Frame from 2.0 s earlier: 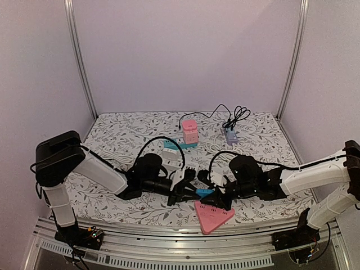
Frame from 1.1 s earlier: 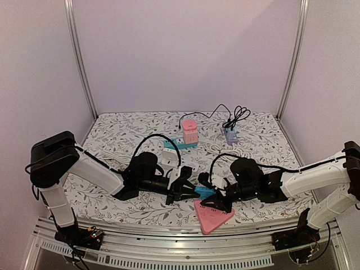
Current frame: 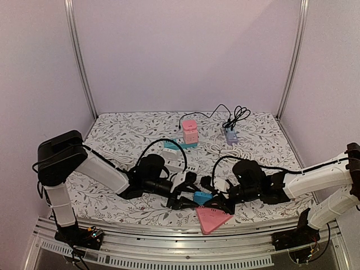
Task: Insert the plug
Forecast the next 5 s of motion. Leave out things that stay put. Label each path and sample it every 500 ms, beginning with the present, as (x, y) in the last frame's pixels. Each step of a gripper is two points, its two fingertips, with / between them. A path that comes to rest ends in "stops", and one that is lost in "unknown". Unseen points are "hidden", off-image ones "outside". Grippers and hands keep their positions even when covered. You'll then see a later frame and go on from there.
robot's left gripper: (200, 192)/(198, 206) (199, 199)/(199, 202) (200, 199)/(200, 203) (199, 200)/(199, 204) (200, 201)/(199, 204) (200, 197)/(199, 201) (199, 195)/(199, 199) (199, 196)/(199, 199) (201, 195)/(200, 198) (201, 197)/(201, 200) (200, 198)/(199, 201)
robot's right gripper: (205, 204)/(205, 201) (205, 203)/(206, 200) (206, 203)/(207, 200) (205, 205)/(206, 201) (206, 205)/(206, 202) (202, 205)/(204, 197) (203, 205)/(205, 197) (203, 202)/(203, 199) (204, 200)/(205, 197) (207, 203)/(209, 194) (205, 204)/(207, 193)

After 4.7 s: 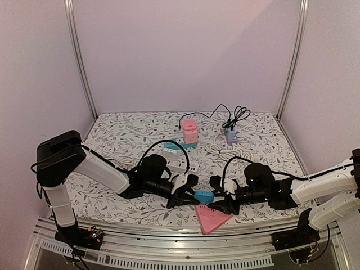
robot's left gripper: (199, 198)/(199, 202) (200, 199)/(199, 202) (199, 200)/(199, 203) (199, 200)/(199, 203) (194, 189)/(195, 207) (195, 193)/(197, 205) (191, 192)/(194, 200) (192, 194)/(196, 204) (202, 201)/(205, 212) (208, 200)/(209, 208) (209, 200)/(210, 207)
robot's right gripper: (208, 205)/(210, 194) (202, 203)/(204, 195) (201, 206)/(203, 198) (202, 203)/(203, 200) (204, 198)/(205, 194) (203, 203)/(204, 200) (200, 205)/(201, 202) (203, 199)/(204, 195) (205, 200)/(206, 197) (207, 202)/(207, 198) (206, 204)/(207, 200)

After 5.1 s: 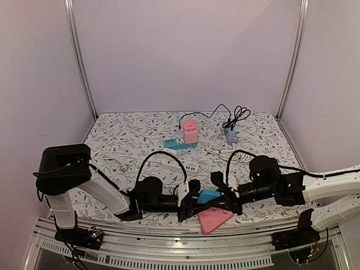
robot's left gripper: (209, 199)/(210, 207) (199, 195)/(202, 211) (199, 192)/(201, 202) (203, 200)/(203, 203) (204, 201)/(205, 204) (204, 197)/(204, 201) (204, 196)/(204, 199) (203, 196)/(203, 199) (203, 199)/(203, 202) (201, 200)/(201, 204) (200, 199)/(200, 202)

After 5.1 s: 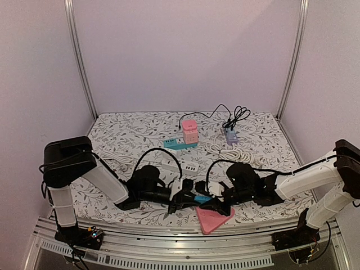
robot's right gripper: (201, 205)/(201, 202) (202, 205)/(202, 201) (202, 205)/(202, 201) (203, 204)/(204, 201) (204, 204)/(206, 197) (207, 204)/(208, 200) (206, 207)/(208, 201) (205, 207)/(207, 201) (206, 204)/(207, 201) (205, 203)/(207, 197) (205, 203)/(206, 200)

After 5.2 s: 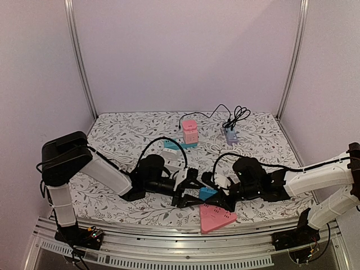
robot's left gripper: (204, 187)/(203, 201) (195, 196)/(201, 213) (188, 197)/(196, 211) (189, 198)/(196, 211) (190, 197)/(197, 211) (198, 202)/(200, 215) (204, 192)/(206, 209) (208, 192)/(207, 204) (209, 196)/(209, 199) (207, 195)/(207, 199) (204, 197)/(203, 201)
robot's right gripper: (206, 201)/(207, 198) (210, 199)/(211, 196) (207, 203)/(208, 200) (204, 203)/(206, 200) (202, 205)/(203, 202) (205, 201)/(206, 198) (206, 205)/(206, 201) (208, 208)/(208, 204) (208, 209)/(208, 200) (209, 209)/(210, 198) (211, 205)/(212, 197)

